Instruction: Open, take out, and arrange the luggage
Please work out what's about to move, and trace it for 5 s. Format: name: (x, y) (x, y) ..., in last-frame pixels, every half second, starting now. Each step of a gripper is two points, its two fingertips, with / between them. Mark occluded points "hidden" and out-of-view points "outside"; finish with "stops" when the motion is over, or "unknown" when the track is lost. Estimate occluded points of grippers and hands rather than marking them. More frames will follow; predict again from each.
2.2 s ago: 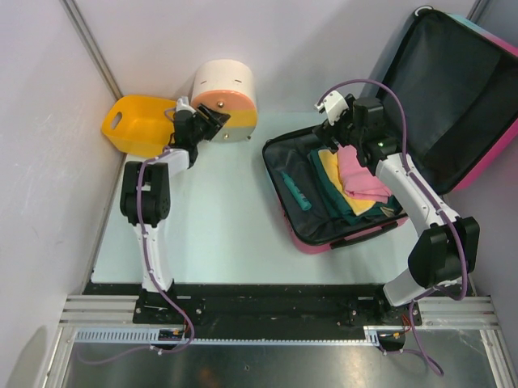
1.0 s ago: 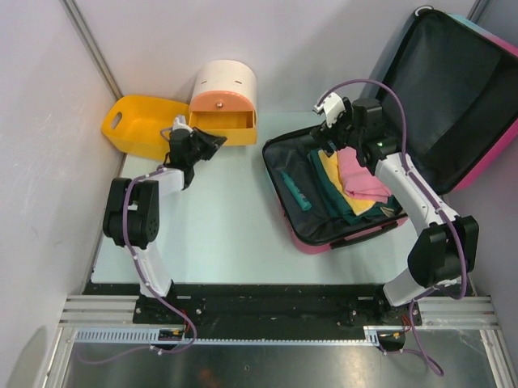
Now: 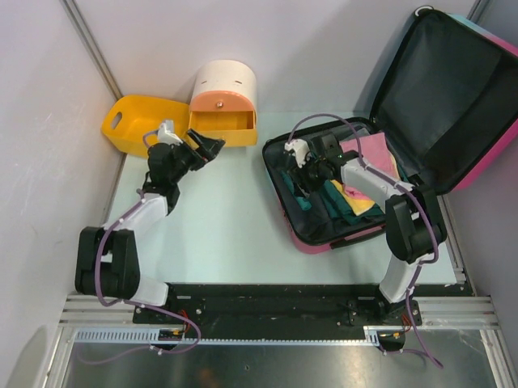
teal tube: (296, 191) (296, 191) (294, 178) (275, 143) (244, 116) (222, 124) (219, 124) hidden (223, 120) (224, 120) hidden
robot's left gripper: (207, 150)/(222, 141) (190, 148)/(206, 138) (186, 145)/(202, 136) (185, 147)/(202, 138) (177, 155)/(194, 145) (171, 158)/(187, 147) (169, 161)/(184, 149) (170, 162)/(185, 150) (194, 148)/(211, 140) (213, 135)/(227, 128) (218, 122)/(230, 117)
robot's right gripper: (296, 194)/(304, 185) (298, 209)/(307, 200) (304, 203)/(310, 197) (297, 161)/(302, 152) (270, 133)/(273, 123) (247, 134)/(248, 124) (241, 131)/(241, 121) (234, 123)/(237, 104) (264, 117)/(279, 89) (309, 130)/(330, 108) (313, 131)/(335, 110)

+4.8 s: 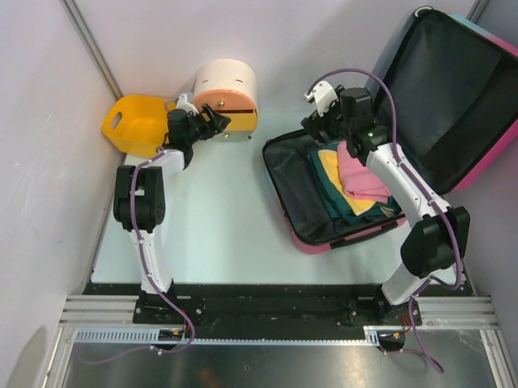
yellow plastic basket: (145, 126) (146, 127) (147, 128) (147, 132) (143, 148) (157, 172) (203, 182) (218, 180) (220, 173) stops
robot's left gripper: (217, 125)/(230, 119) (220, 121)/(233, 118) (171, 109)/(192, 108) (165, 137)/(186, 138) (175, 157)/(176, 157) (181, 199)/(181, 199) (201, 226)/(201, 226) (208, 200)/(205, 217) (202, 185)/(203, 204) (201, 192)/(202, 212) (194, 186)/(200, 202)
robot's right gripper: (313, 131)/(335, 110) (313, 131)/(335, 110) (310, 135)/(331, 115) (308, 140)/(329, 120) (308, 144)/(329, 125) (309, 147)/(330, 129) (323, 149)/(345, 135) (336, 161)/(355, 150) (337, 177)/(357, 168) (348, 175)/(354, 172) (344, 163)/(344, 163)

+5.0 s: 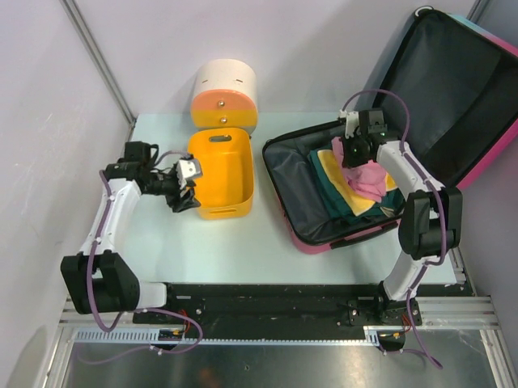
yellow plastic basket: (220, 173) (221, 173) (228, 172) (232, 174) (233, 177) (234, 176) (234, 178) (235, 182) stops
pink cloth: (361, 167) (339, 161) (308, 156) (270, 164) (234, 177) (229, 183) (228, 187) stops
robot's left gripper: (196, 187)/(200, 204) (180, 182)/(194, 180) (198, 184)/(199, 184) (205, 188)/(205, 188) (206, 191)/(206, 191) (205, 192)/(205, 192) (204, 194)/(204, 194) (201, 196)/(207, 195) (192, 189)/(201, 188) (194, 194)/(203, 191) (201, 197)/(209, 195)
robot's right gripper: (345, 165)/(345, 165) (332, 153)/(332, 153) (302, 145)/(302, 145) (258, 157)/(258, 157) (223, 171)/(223, 171) (212, 189)/(216, 187) (222, 189)/(224, 187) (217, 195)/(229, 185) (223, 177)/(233, 172) (230, 190)/(245, 182) (232, 194)/(237, 191)

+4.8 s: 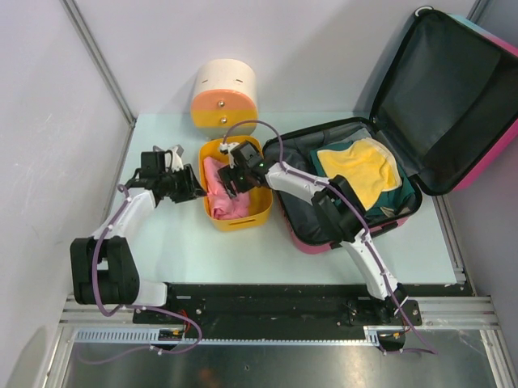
yellow towel: (360, 172) (360, 172) (360, 172) (360, 172) (360, 172) (360, 172) (360, 172) (360, 172) (357, 172) (347, 173) (336, 174)
robot's left gripper: (198, 196)/(206, 194) (201, 197)/(207, 195) (200, 196)/(207, 194) (199, 193)/(206, 191) (190, 179)/(204, 177) (187, 158)/(202, 159) (189, 159)/(203, 159) (189, 161)/(203, 162) (189, 161)/(203, 162) (191, 161)/(205, 163) (217, 141)/(233, 153)
robot's right gripper: (228, 196)/(242, 187) (238, 189)/(238, 189) (241, 188)/(253, 179) (234, 177)/(238, 174) (222, 180)/(235, 172) (321, 143)/(337, 135) (337, 187)/(348, 181) (339, 188)/(340, 187) (328, 171)/(328, 171) (325, 162)/(325, 162) (320, 155)/(320, 155)

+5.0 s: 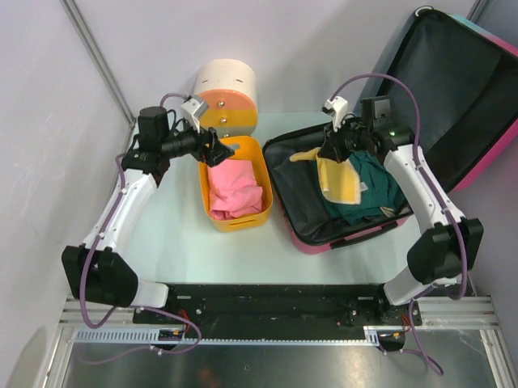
yellow towel: (335, 174) (308, 185) (289, 195) (259, 204) (253, 199) (241, 188) (234, 183) stops
robot's left gripper: (218, 139)/(234, 151) (236, 136)/(242, 159) (274, 160)/(272, 188) (279, 183)/(279, 189) (268, 192)/(268, 192) (241, 158)/(241, 158) (234, 149)/(246, 151) (204, 114)/(227, 122) (202, 141)/(225, 147) stops
robot's right gripper: (319, 154)/(319, 154) (306, 157)/(306, 157) (284, 167)/(284, 167) (268, 171)/(268, 171) (285, 136)/(299, 101) (292, 136)/(312, 105) (305, 140)/(326, 113) (326, 181)/(347, 168) (317, 193)/(339, 179) (330, 192)/(347, 182) (340, 179)/(340, 179)

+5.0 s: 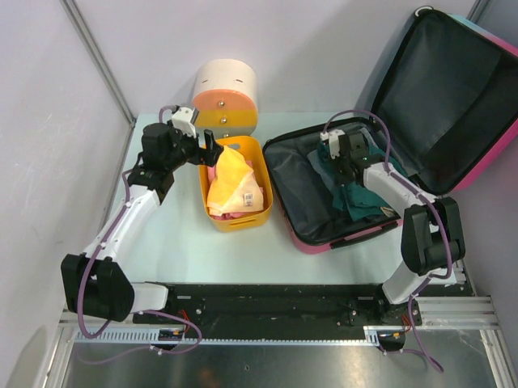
dark green garment: (362, 177) (349, 162) (295, 161) (249, 161) (241, 164) (233, 168) (227, 169) (228, 167) (234, 170) (240, 171) (244, 174)
robot's left gripper: (199, 140)/(222, 147) (198, 140)/(222, 147) (178, 152)/(202, 152) (170, 158)/(195, 157) (164, 162)/(188, 159) (164, 164)/(188, 161) (162, 164)/(186, 161) (162, 165)/(186, 161) (178, 164)/(199, 165) (201, 152)/(218, 160) (237, 158)/(249, 172)
robot's right gripper: (341, 178)/(341, 178) (329, 151)/(329, 151) (272, 142)/(272, 142) (223, 157)/(223, 157) (215, 176)/(215, 176) (212, 167)/(212, 167) (210, 170)/(210, 170) (204, 164)/(204, 164) (237, 162)/(245, 171) (245, 152)/(260, 160) (282, 135)/(299, 142)

